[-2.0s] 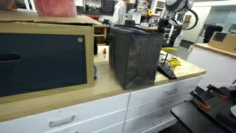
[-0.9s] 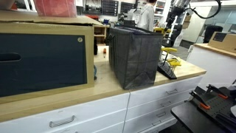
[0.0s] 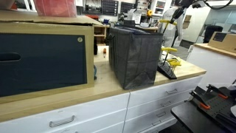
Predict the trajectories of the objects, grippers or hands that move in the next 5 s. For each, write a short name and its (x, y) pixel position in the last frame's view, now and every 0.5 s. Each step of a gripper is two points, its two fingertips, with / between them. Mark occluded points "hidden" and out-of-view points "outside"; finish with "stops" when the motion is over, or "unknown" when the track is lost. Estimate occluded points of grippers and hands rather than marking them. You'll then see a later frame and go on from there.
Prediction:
large yellow T-handle hex key: (166, 28) (167, 30) (167, 34) (167, 41) stops
gripper: (170, 23)/(171, 23) (172, 25)/(173, 25) (172, 29)/(173, 29) (171, 36)/(172, 36) (172, 36)/(173, 35) (171, 35)/(173, 35) (173, 36)/(174, 35) stops

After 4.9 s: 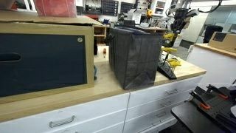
gripper: (173, 36)/(175, 36) (167, 37)/(169, 37) (168, 37)/(170, 37) (170, 38)/(172, 37) (171, 37)/(173, 37) (170, 39)/(172, 39) (171, 39)/(173, 39) (170, 41)/(172, 41) (170, 41)/(172, 41) (169, 41)/(171, 41) (171, 41)/(172, 41)

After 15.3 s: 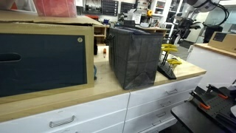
small yellow T-handle hex key: (176, 65) (163, 110) hidden hidden hidden hidden hidden hidden hidden hidden hidden
gripper: (171, 43)/(178, 44) (172, 41)/(180, 43) (176, 41)/(184, 42) (184, 50)/(192, 50) (193, 56)/(195, 56) (186, 61)/(186, 61) (185, 67)/(185, 67) (186, 68)/(187, 68) (183, 66)/(185, 68) (183, 68)/(184, 70) (180, 68)/(180, 68)

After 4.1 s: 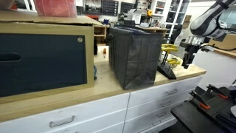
gripper: (183, 66)/(185, 68) (182, 69)/(183, 70) (179, 68)/(179, 68) (176, 68)/(176, 68) (169, 66)/(169, 66) (167, 65)/(167, 65) (176, 67)/(176, 67) (185, 60)/(185, 60) (188, 46)/(188, 46) (182, 41)/(182, 41) (188, 48)/(188, 48)

